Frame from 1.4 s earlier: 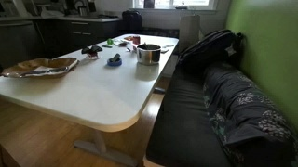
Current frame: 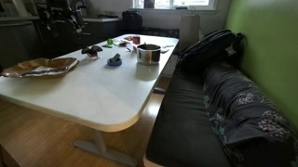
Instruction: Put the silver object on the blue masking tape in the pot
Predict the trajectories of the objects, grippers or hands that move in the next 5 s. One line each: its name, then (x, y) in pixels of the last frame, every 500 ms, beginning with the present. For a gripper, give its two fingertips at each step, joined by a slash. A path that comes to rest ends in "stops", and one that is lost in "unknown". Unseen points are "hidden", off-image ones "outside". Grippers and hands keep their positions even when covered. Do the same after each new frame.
small silver object: (115, 58) (115, 58) (115, 58) (115, 58) (115, 58) (115, 58) (115, 58) (115, 58) (115, 57) (115, 56) (117, 37)
gripper: (78, 39)/(57, 37) (99, 32)/(82, 33) (118, 45)/(105, 48) (122, 50)/(109, 52) (117, 51)/(106, 51) (117, 55)/(109, 54) (118, 59)/(111, 58) (116, 60)/(109, 59) (117, 60)/(112, 59) (117, 59)/(113, 58) (120, 38)/(116, 37)

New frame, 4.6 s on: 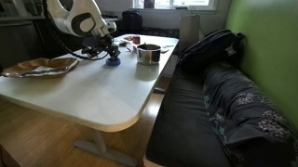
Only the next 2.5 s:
small silver object: (115, 55) (119, 35) (131, 31) (141, 34) (145, 42) (148, 48)
gripper: (116, 57)/(112, 56) (124, 35)/(120, 34) (132, 31)/(129, 30) (146, 34)/(142, 33) (149, 39)/(145, 38) (150, 37)/(144, 37)

